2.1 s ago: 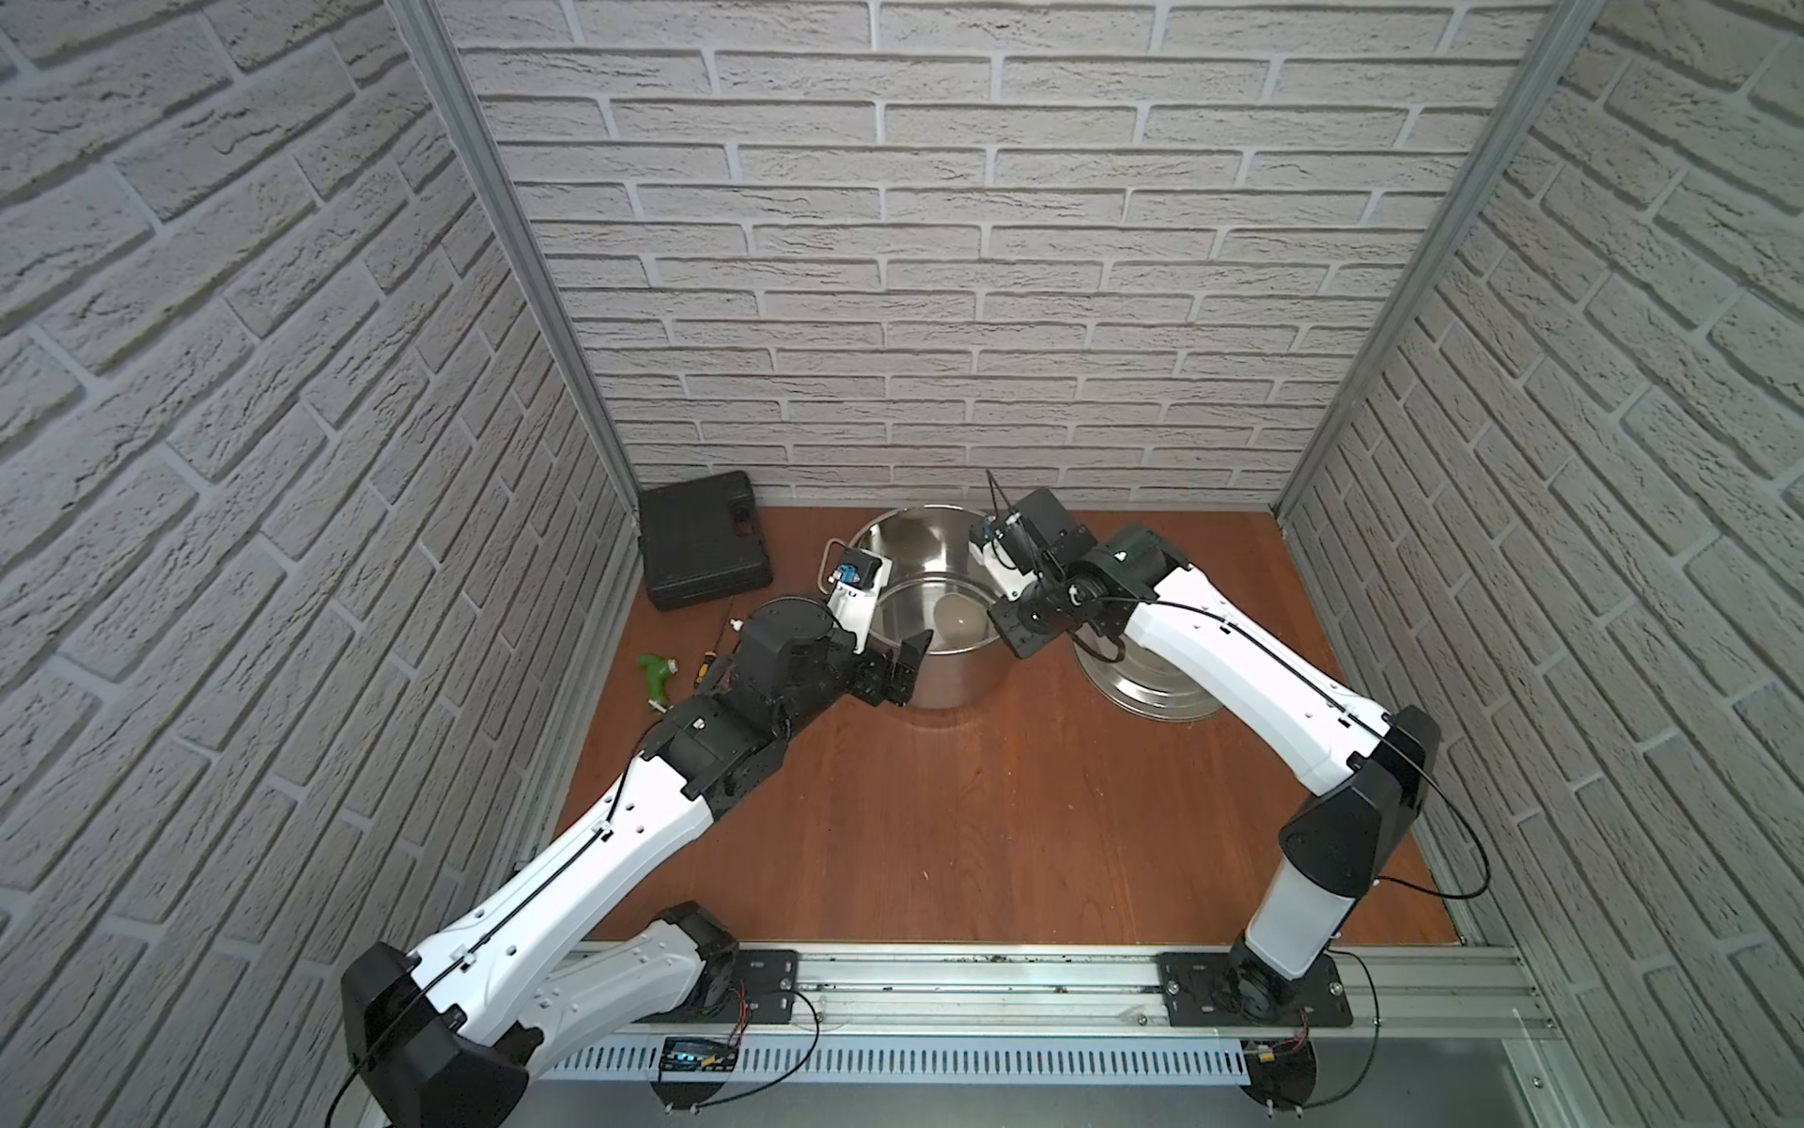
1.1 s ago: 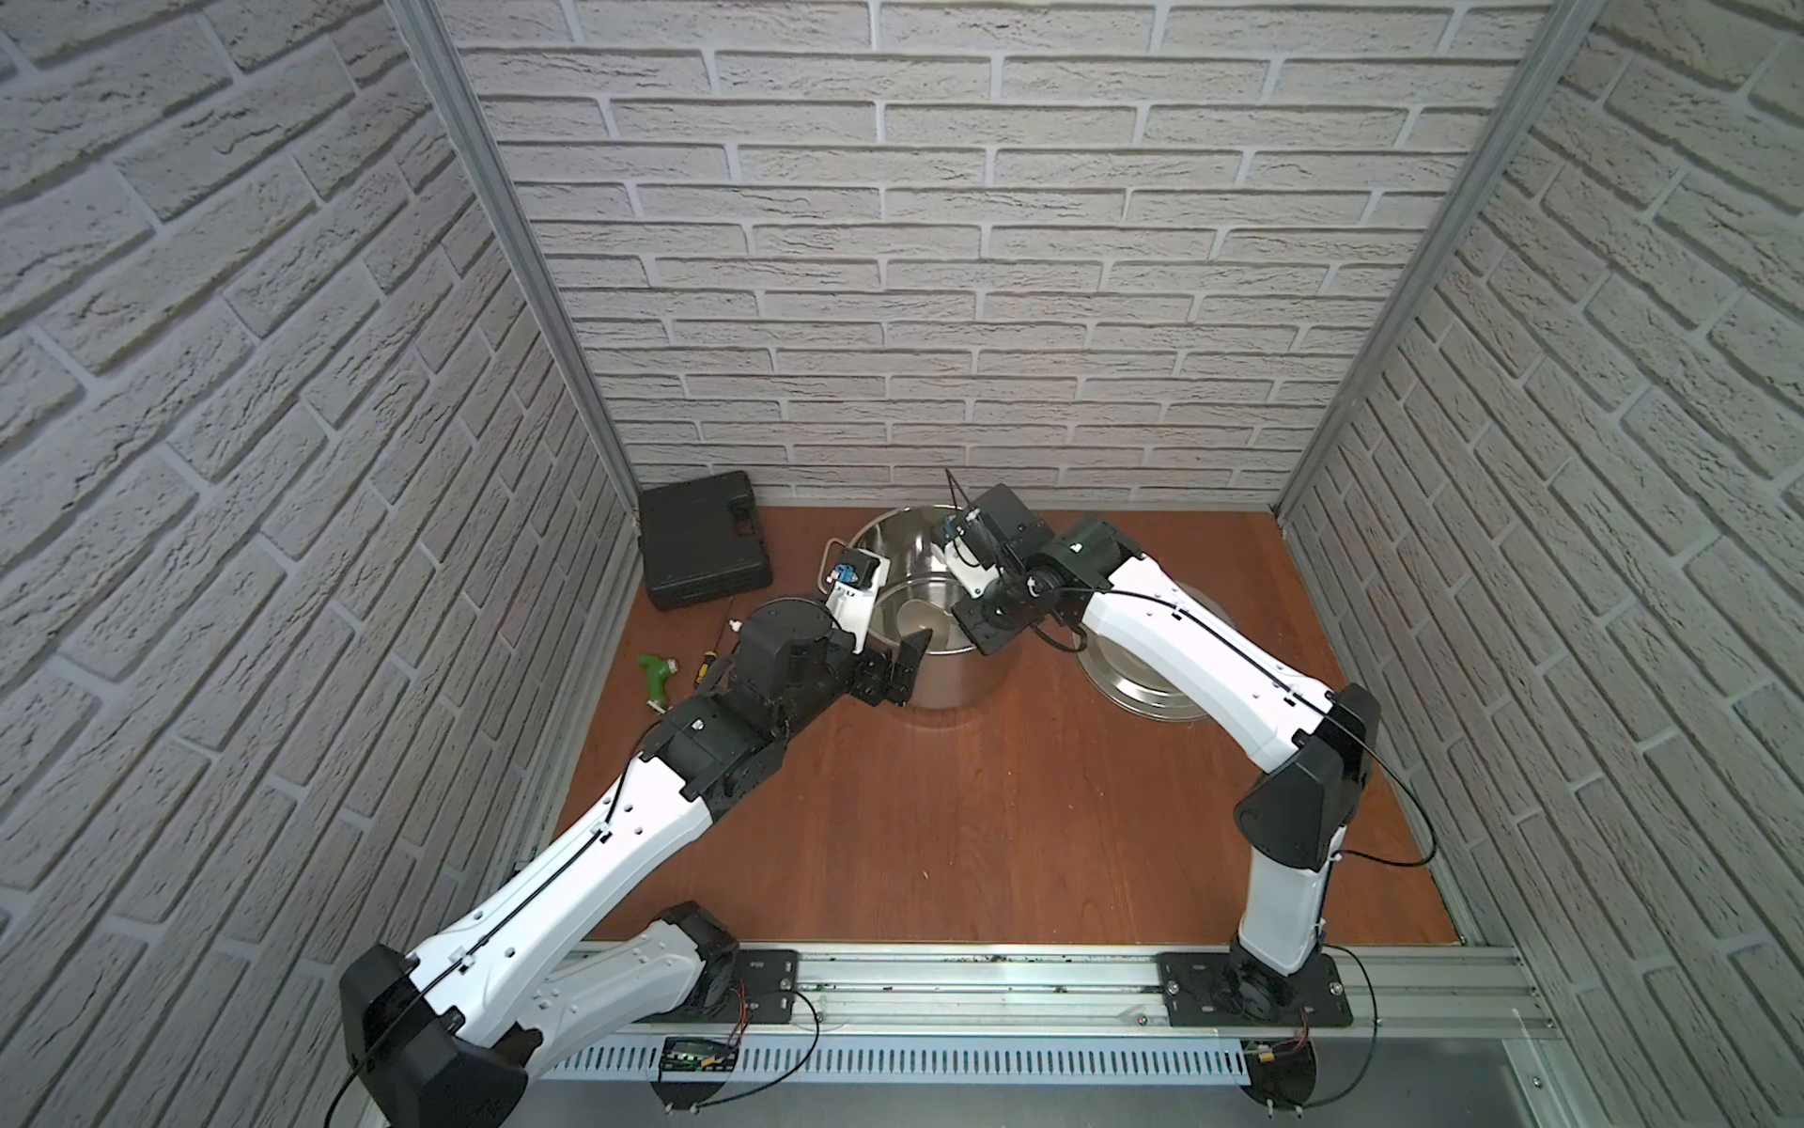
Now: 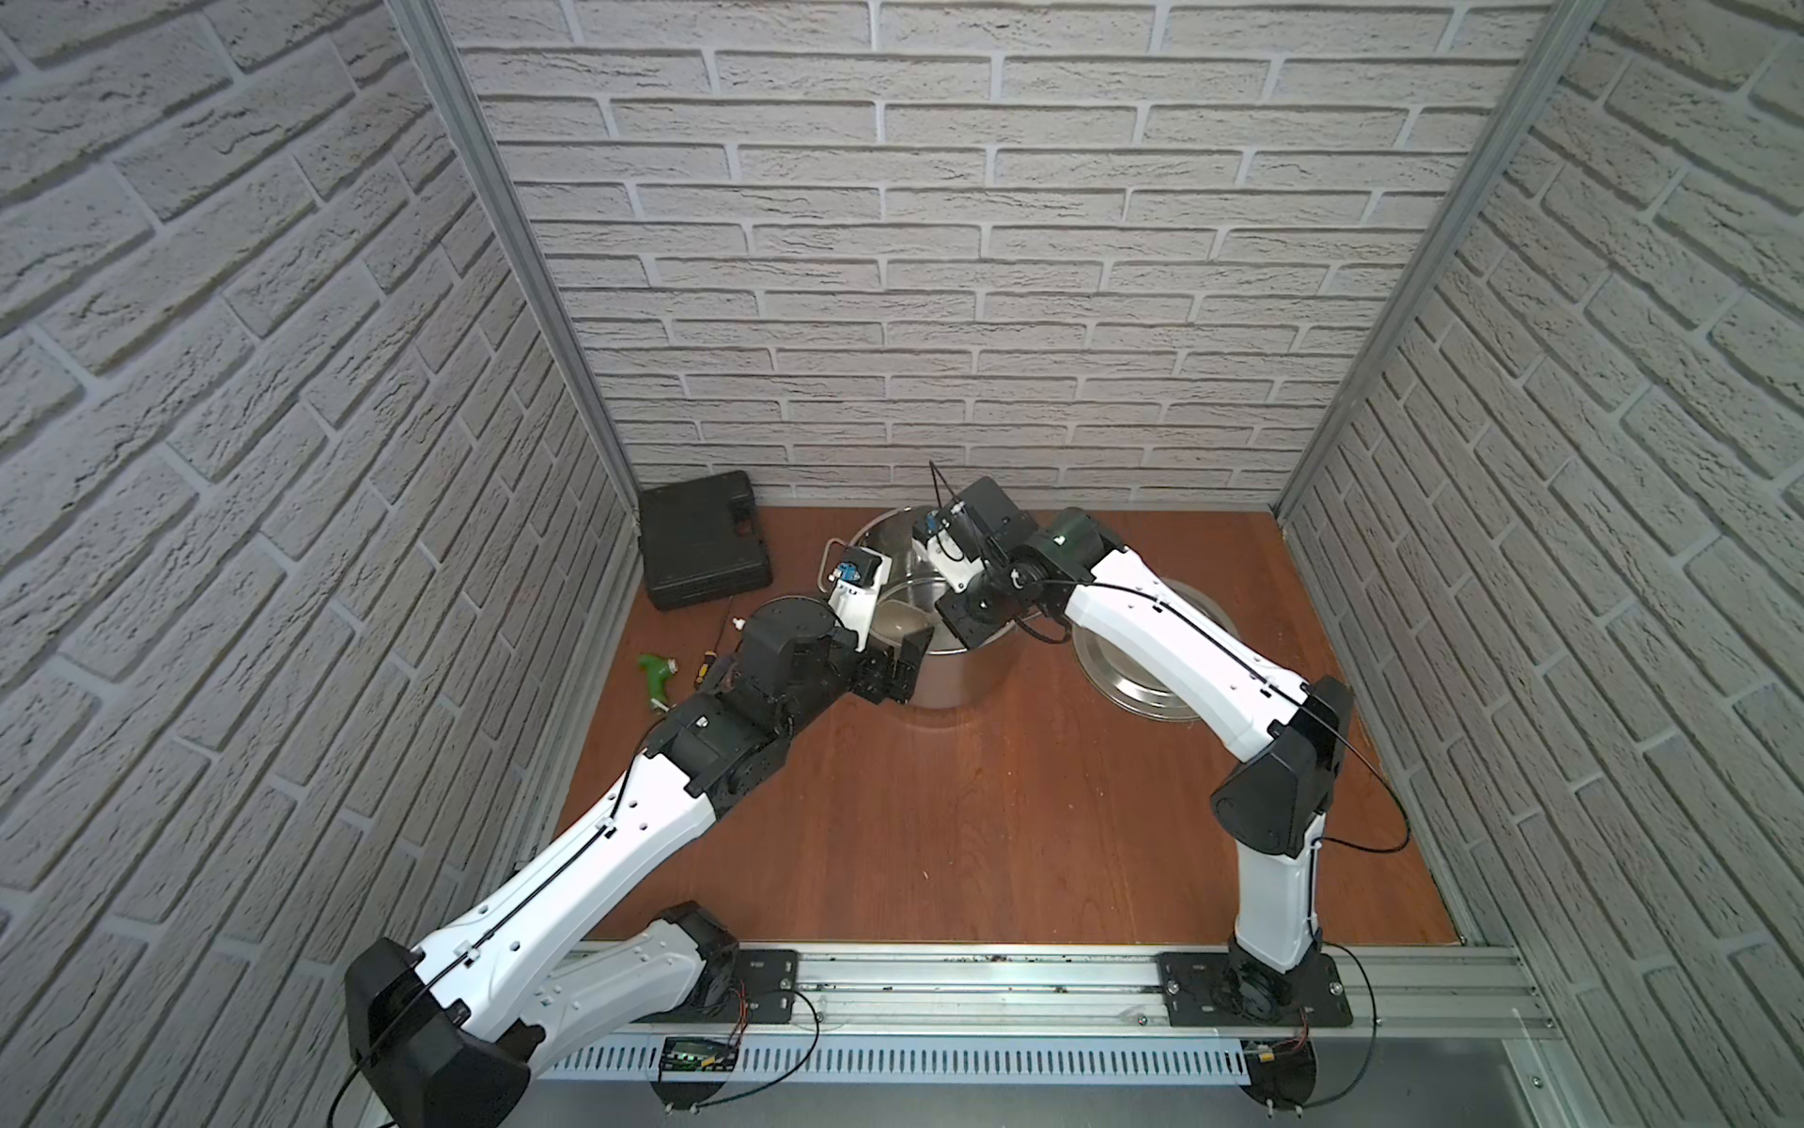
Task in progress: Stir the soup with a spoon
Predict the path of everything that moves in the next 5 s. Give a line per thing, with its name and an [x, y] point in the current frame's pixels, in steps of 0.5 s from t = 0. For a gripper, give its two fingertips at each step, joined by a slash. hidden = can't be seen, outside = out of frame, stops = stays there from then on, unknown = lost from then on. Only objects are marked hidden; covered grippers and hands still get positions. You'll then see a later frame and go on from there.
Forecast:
beige ladle spoon: [919, 623] [984, 612] [944, 598] [967, 620] [965, 587] [935, 618] [972, 613] [954, 583] [935, 622] [981, 601] [938, 604]
robot's right gripper: [959, 617]/[963, 614] [1020, 611]/[1025, 608] [979, 589]/[984, 587] [996, 621]/[1000, 618] [1008, 576]/[1013, 574] [966, 604]/[970, 601] [1010, 607]/[1014, 604] [997, 569]/[1001, 567] [966, 612]/[970, 609] [1024, 602]/[1028, 599] [973, 586]/[978, 584]

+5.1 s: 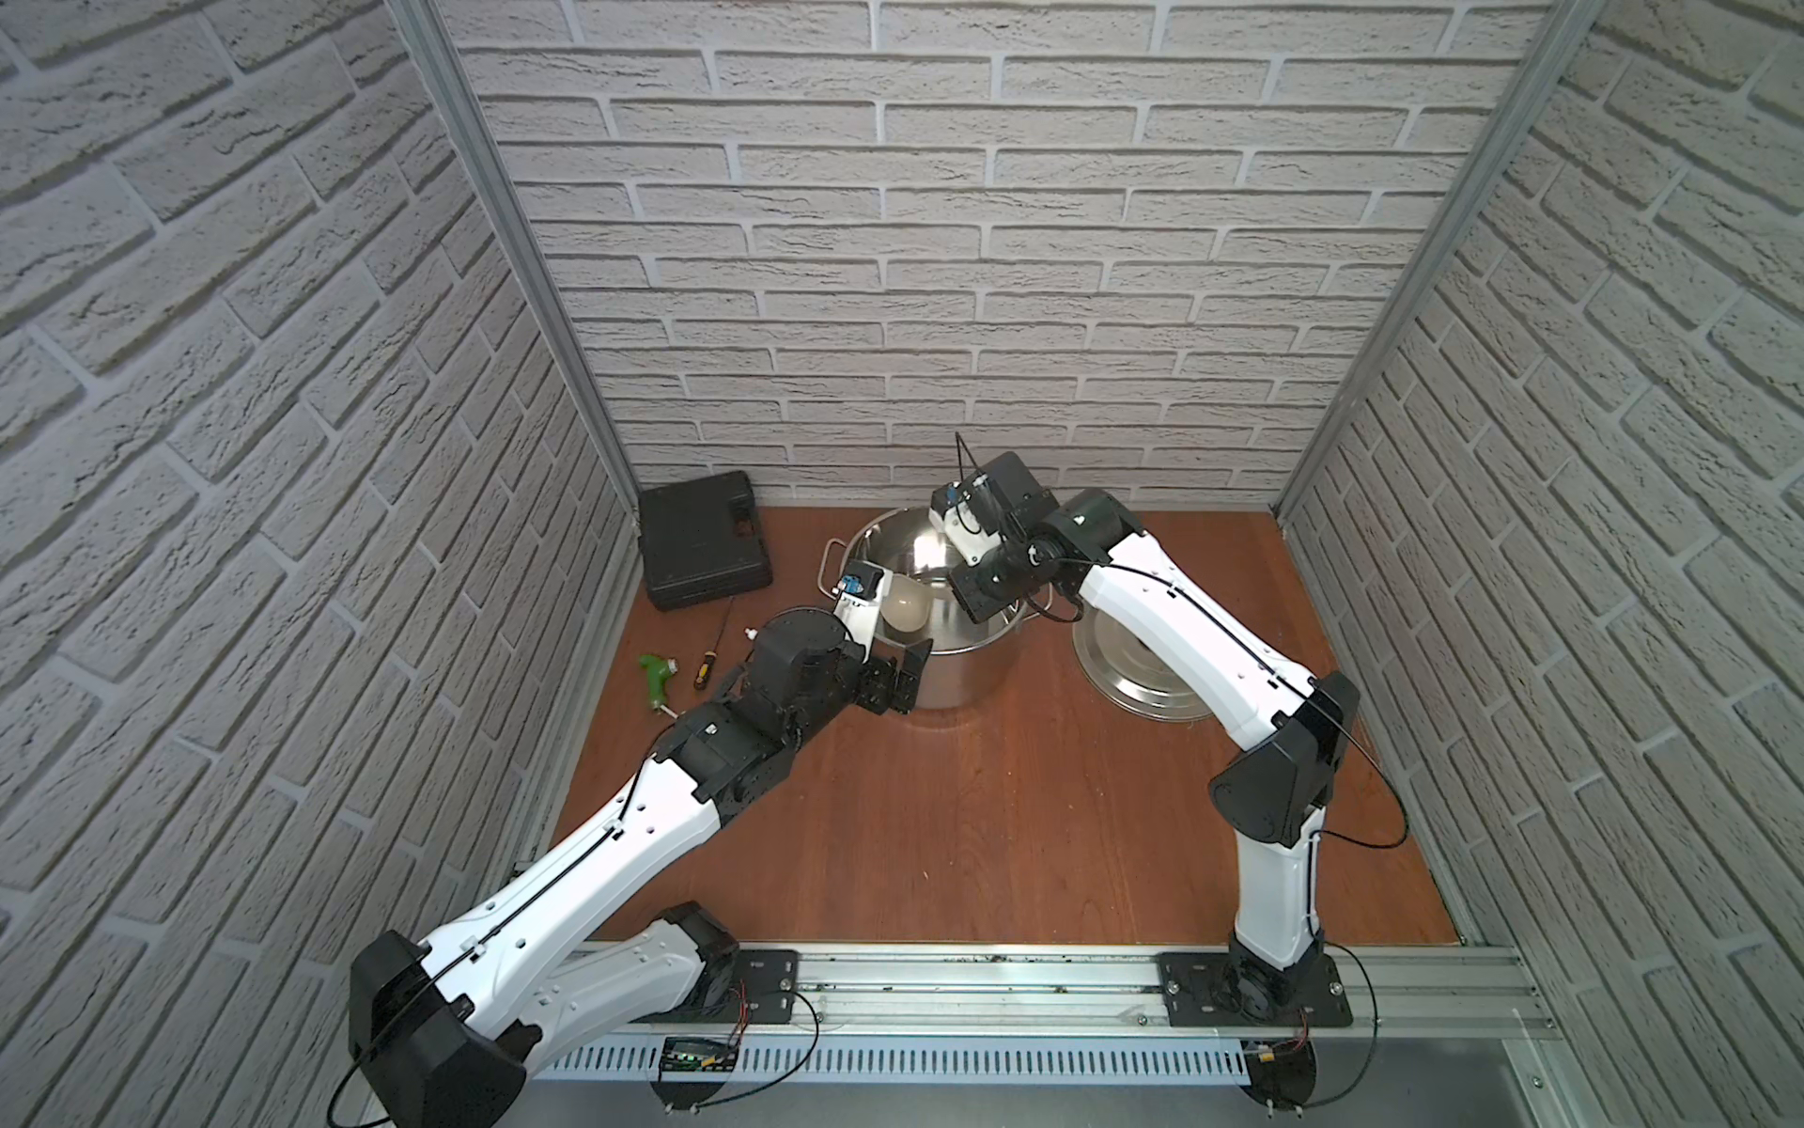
beige ladle spoon: [925, 606] [967, 624] [968, 605] [951, 613] [982, 622] [981, 590] [936, 659] [883, 759] [860, 761] stops
robot's left gripper: [859, 614]/[930, 645] [860, 614]/[931, 645] [860, 614]/[930, 645] [860, 614]/[931, 645] [861, 614]/[931, 645] [838, 592]/[915, 619] [794, 575]/[879, 594] [790, 615]/[871, 629] [794, 636]/[872, 651] [737, 653]/[817, 664] [670, 680]/[743, 672]
robot's right gripper: [965, 594]/[970, 591] [1008, 626]/[1012, 623] [1009, 577]/[1013, 574] [964, 619]/[968, 616] [1046, 612]/[1051, 609] [1032, 603]/[1037, 600] [1024, 698]/[1027, 696] [947, 765]/[949, 765] [958, 770]/[992, 774] [1082, 656]/[1150, 642] [1143, 671]/[1210, 665]

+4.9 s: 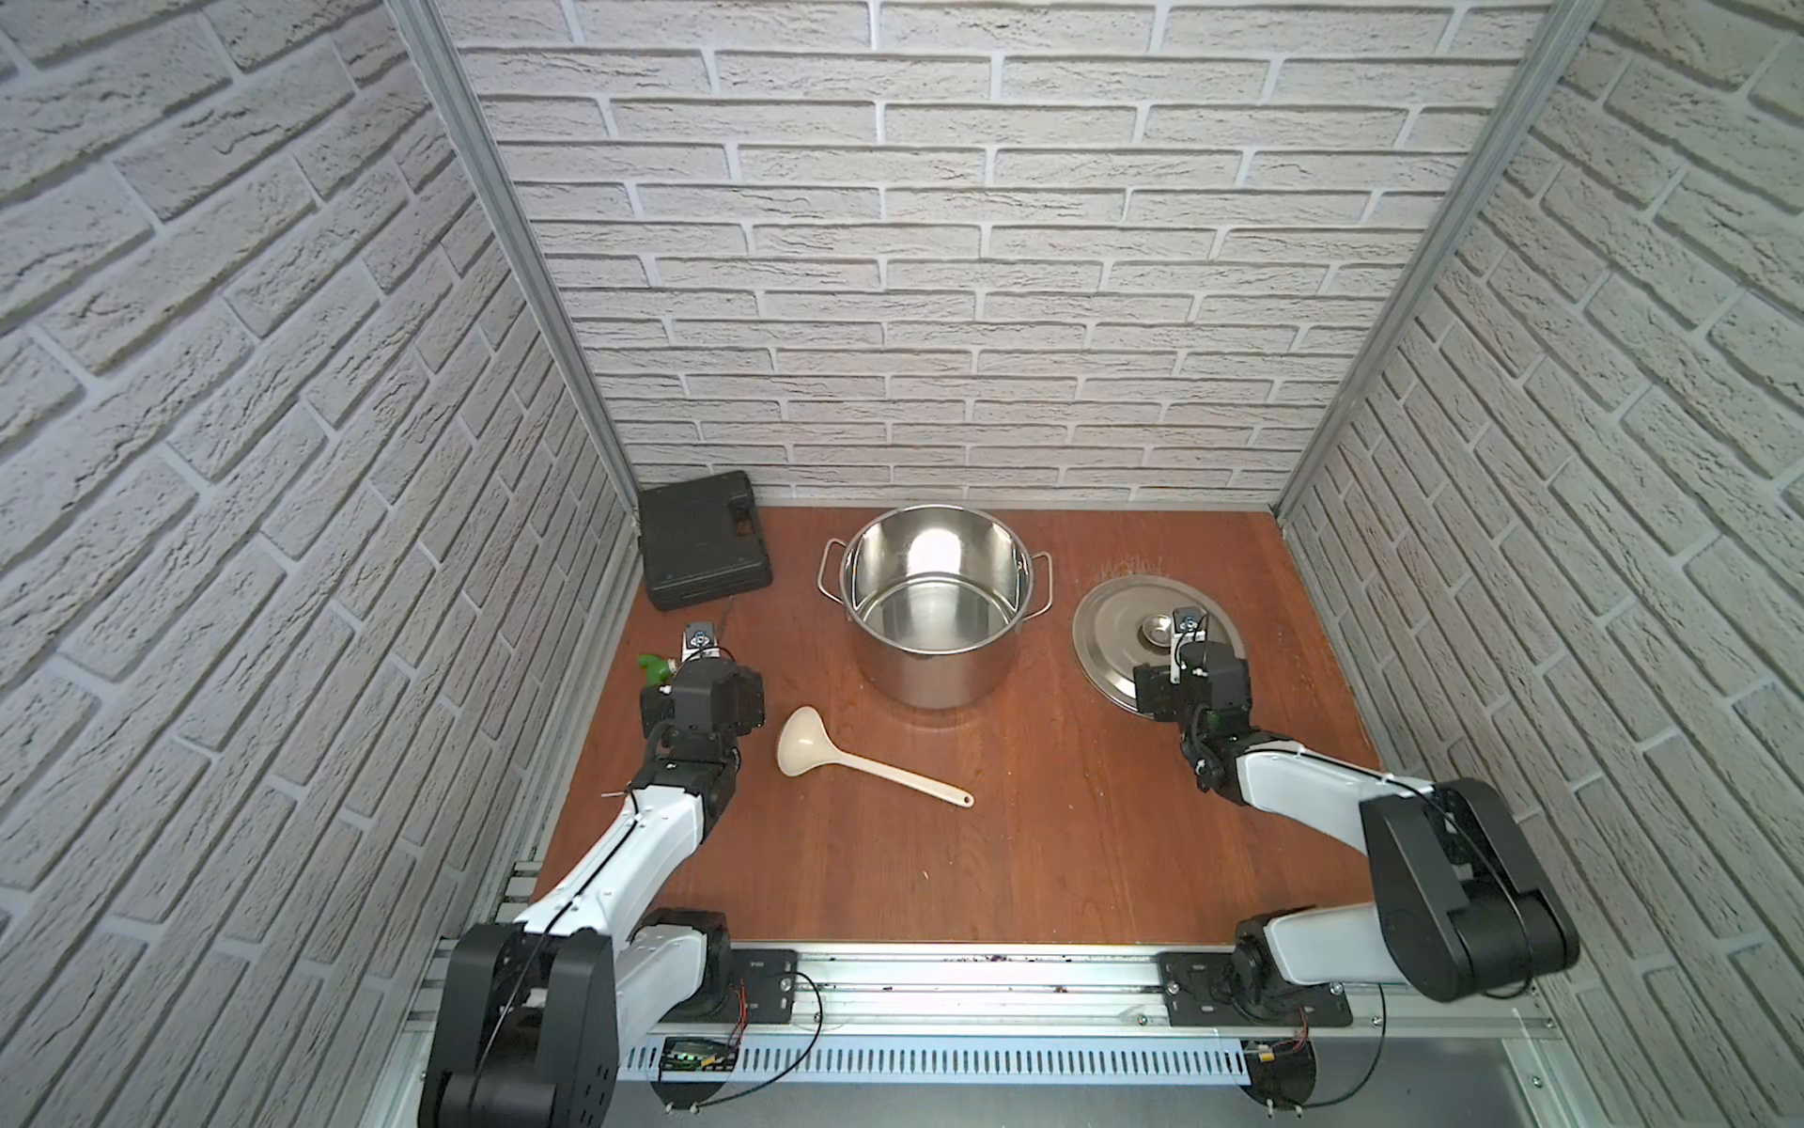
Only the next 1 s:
robot's left gripper: [664, 687]/[738, 678] [698, 660]/[765, 660] [704, 647]/[771, 650]

